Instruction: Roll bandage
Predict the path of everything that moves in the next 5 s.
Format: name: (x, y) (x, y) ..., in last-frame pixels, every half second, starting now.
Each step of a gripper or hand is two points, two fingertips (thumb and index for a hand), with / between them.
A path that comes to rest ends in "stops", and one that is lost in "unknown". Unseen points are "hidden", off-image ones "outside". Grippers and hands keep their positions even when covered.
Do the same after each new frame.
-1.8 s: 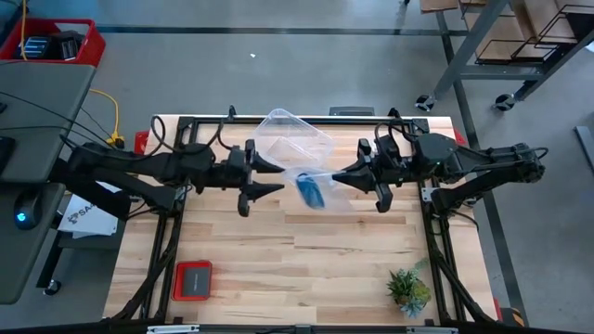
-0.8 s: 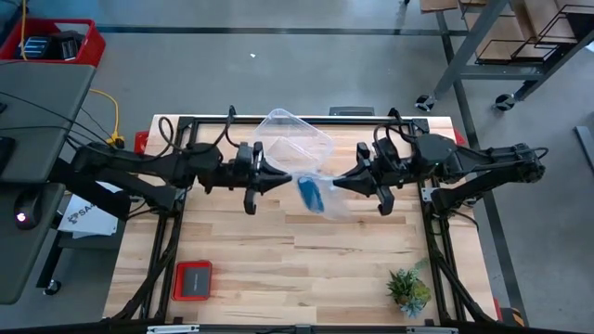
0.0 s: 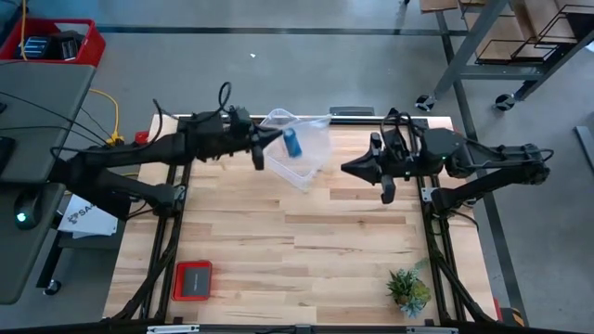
clear plastic container: (291, 148) (291, 148) (291, 148) (291, 148) (291, 148) (293, 164) (294, 179) (294, 185) stops
clear bag with blue item: (302, 141) (295, 145) (291, 147) (289, 149) (286, 151) (287, 169) (288, 187) (289, 194) stops
robot's left gripper: (283, 132)/(283, 132) (278, 133)/(278, 134) (278, 103)/(284, 109) (287, 86)/(292, 88) (283, 107)/(283, 107) (279, 143)/(279, 143) (300, 154)/(300, 154) (275, 181)/(275, 181) (255, 190)/(255, 190) (255, 196)/(255, 196) (255, 201)/(255, 201)
robot's right gripper: (342, 168)/(342, 168) (342, 170)/(342, 169) (342, 169)/(342, 169) (341, 162)/(341, 162) (342, 162)/(342, 162) (343, 172)/(343, 172) (346, 188)/(346, 188) (345, 179)/(345, 179) (354, 153)/(354, 153) (374, 140)/(374, 140) (360, 155)/(360, 155)

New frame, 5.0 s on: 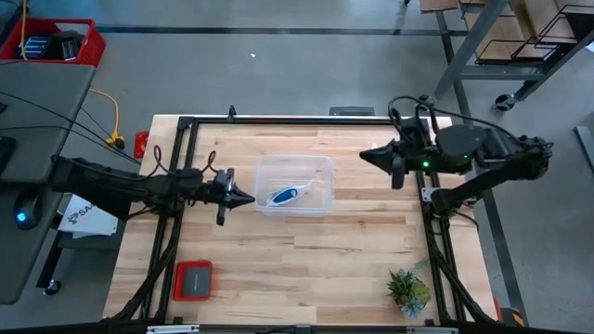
clear plastic container: (294, 185) (294, 183) (284, 184) (270, 185) (267, 186) (268, 186) (270, 186) (278, 188) (320, 187) (325, 189) (330, 190)
clear bag with blue item: (289, 194) (289, 191) (283, 186) (270, 186) (267, 186) (268, 186) (270, 186) (278, 190) (320, 187) (325, 189) (330, 190)
robot's left gripper: (255, 201)/(255, 201) (251, 200)/(251, 200) (251, 201)/(251, 201) (251, 201)/(251, 202) (251, 201)/(251, 202) (253, 186)/(253, 186) (261, 167)/(261, 167) (284, 174)/(284, 174) (304, 178)/(304, 178) (294, 178)/(294, 178) (272, 196)/(272, 196)
robot's right gripper: (360, 155)/(360, 155) (364, 155)/(364, 155) (364, 153)/(364, 153) (363, 157)/(363, 157) (363, 157)/(363, 157) (361, 157)/(361, 157) (351, 168)/(351, 168) (350, 169)/(350, 169) (351, 172)/(351, 172) (356, 173)/(356, 173) (373, 163)/(373, 163)

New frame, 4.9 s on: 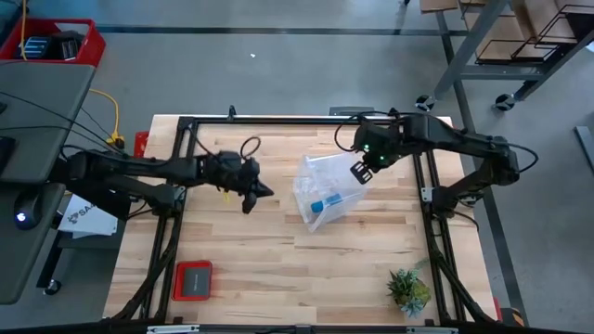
clear plastic container: (329, 190) (330, 190) (330, 190) (329, 191) (322, 192) (316, 194) (313, 195) (314, 204) (317, 210) stops
clear bag with blue item: (329, 190) (330, 190) (330, 190) (330, 192) (325, 198) (320, 205) (318, 208) (321, 215) (324, 218) stops
robot's left gripper: (273, 193)/(273, 193) (281, 199)/(281, 199) (291, 206)/(291, 206) (306, 198)/(306, 198) (323, 188)/(323, 188) (319, 171)/(319, 171) (266, 165)/(266, 165) (275, 195)/(275, 195) (277, 205)/(277, 205) (280, 192)/(280, 192) (249, 185)/(249, 185)
robot's right gripper: (366, 164)/(366, 164) (367, 163)/(367, 163) (354, 173)/(354, 173) (359, 171)/(359, 171) (365, 190)/(365, 190) (374, 187)/(374, 187) (360, 209)/(360, 209) (355, 209)/(355, 209) (360, 204)/(360, 204) (377, 198)/(377, 198) (374, 187)/(374, 187)

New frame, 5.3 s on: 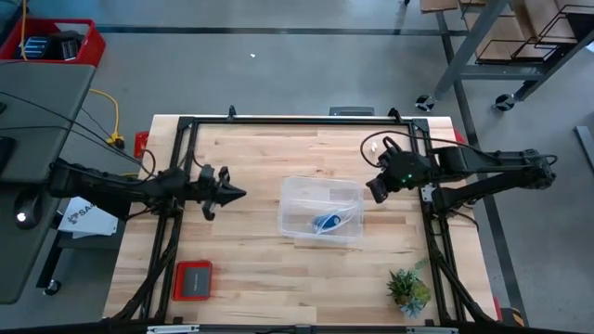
clear plastic container: (321, 209) (321, 209) (321, 209) (321, 209) (319, 208) (315, 207) (312, 205) stops
robot's right gripper: (367, 185)/(367, 185) (358, 182)/(358, 182) (370, 217)/(370, 217) (369, 221)/(369, 221) (360, 209)/(360, 209) (349, 196)/(349, 196) (351, 192)/(351, 192) (357, 197)/(357, 197) (362, 204)/(362, 204) (365, 205)/(365, 205) (373, 184)/(373, 184)

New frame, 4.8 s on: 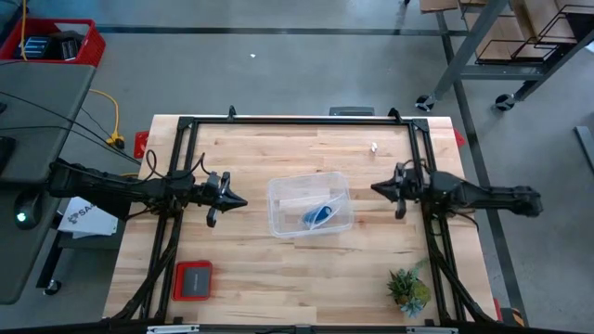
human hand: outside outside outside outside outside outside outside outside (0, 240)/(15, 226) (1, 213)/(21, 192) (2, 217)/(19, 193)
robot's left gripper: (248, 205)/(248, 205) (248, 204)/(248, 204) (247, 204)/(247, 204) (236, 201)/(236, 201) stops

